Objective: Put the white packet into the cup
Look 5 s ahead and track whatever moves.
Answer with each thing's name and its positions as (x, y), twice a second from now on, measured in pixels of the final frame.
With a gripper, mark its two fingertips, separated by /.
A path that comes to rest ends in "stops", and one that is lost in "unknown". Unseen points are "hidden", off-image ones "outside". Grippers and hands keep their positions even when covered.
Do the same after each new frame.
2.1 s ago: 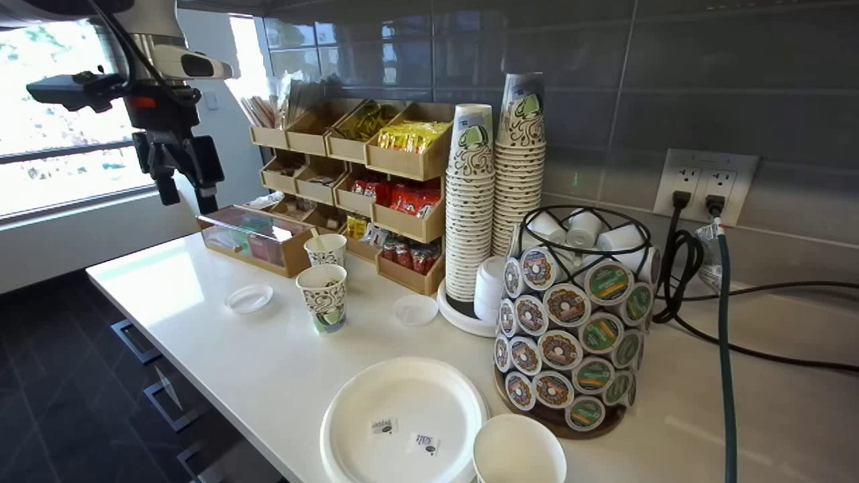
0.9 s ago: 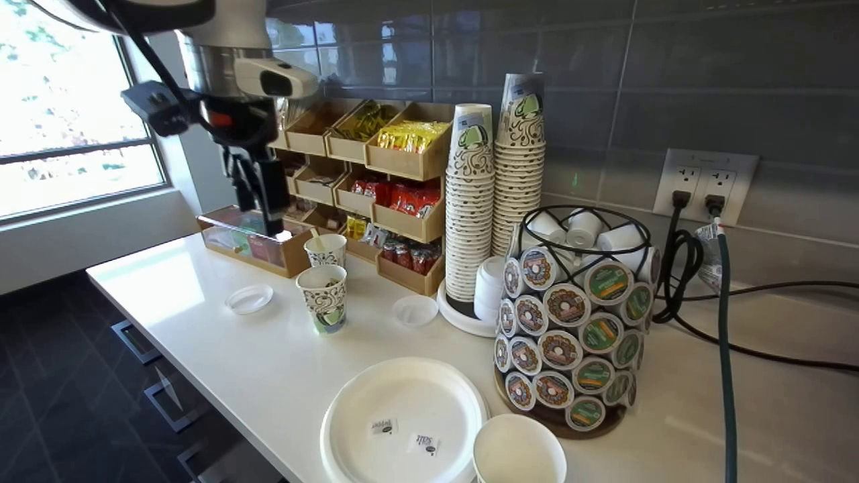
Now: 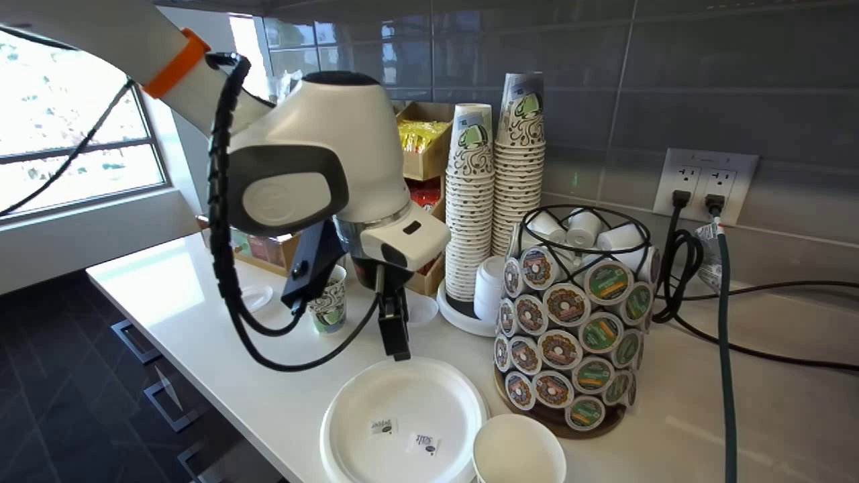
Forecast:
white packet: (424, 444) (424, 444) (424, 444) (424, 444) hidden hidden hidden hidden (412, 459) stops
white paper plate: (404, 425) (404, 425) (404, 425) (404, 425) (406, 425) (408, 425) (406, 429) (397, 436) (391, 441) stops
white packet: (384, 428) (384, 428) (384, 428) (384, 428) (386, 428) (388, 428) (385, 432) (377, 439) (369, 444) stops
gripper: (403, 357)/(400, 312) (409, 362)/(407, 317) (408, 411)/(417, 361) (426, 436)/(439, 383) (431, 458)/(443, 414) (439, 450)/(448, 418) (430, 470)/(445, 419) (421, 477)/(436, 429) (407, 482)/(422, 426) (403, 481)/(415, 424) (405, 478)/(413, 423)

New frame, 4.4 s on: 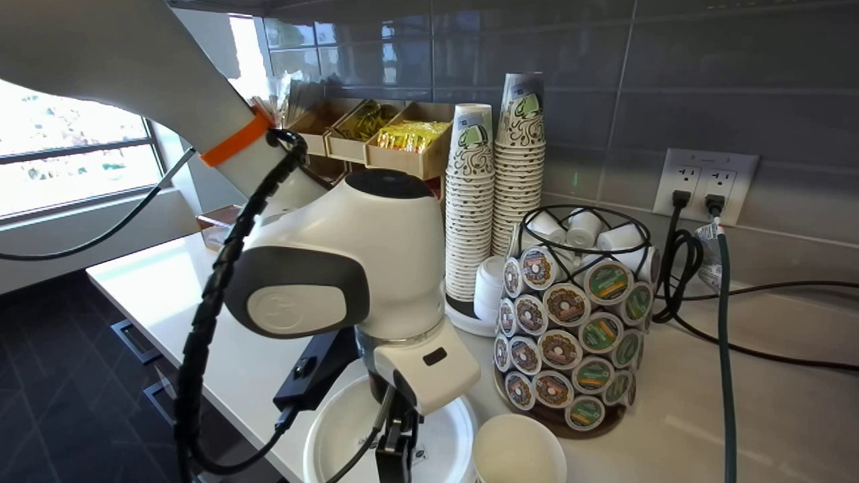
white packet: (412, 459) (412, 459) (412, 459) (412, 458) (414, 454) (414, 447) (411, 442) (410, 440) (396, 399) (370, 352) (341, 304)
white paper plate: (391, 441) (391, 441) (391, 441) (391, 440) (394, 435) (397, 428) (399, 423) stops
white packet: (369, 444) (369, 444) (369, 444) (370, 443) (372, 438) (375, 430) (378, 423) stops
gripper: (403, 481)/(415, 424) (404, 479)/(413, 423) (410, 478)/(416, 427) (410, 480)/(415, 431) (413, 474)/(417, 435) (416, 466)/(418, 439) (417, 457)/(418, 447) (417, 452)/(417, 449) (409, 407)/(409, 405) (363, 326)/(362, 324) (317, 257)/(316, 255)

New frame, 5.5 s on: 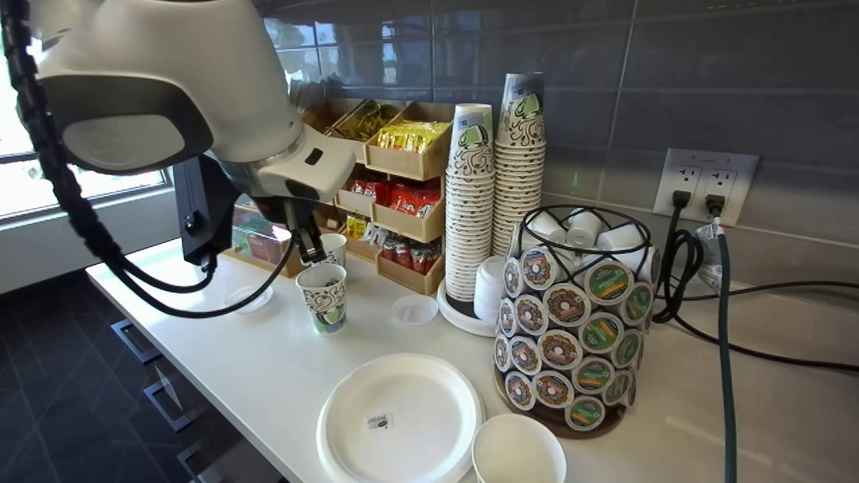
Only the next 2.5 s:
white packet: (314, 259) (310, 249) (306, 240) (313, 246) hidden hidden
gripper: (319, 260)/(318, 258) (292, 243)/(291, 242) (288, 238)/(286, 236) (311, 246)/(310, 244) (329, 262)/(317, 244) (356, 272)/(335, 239)

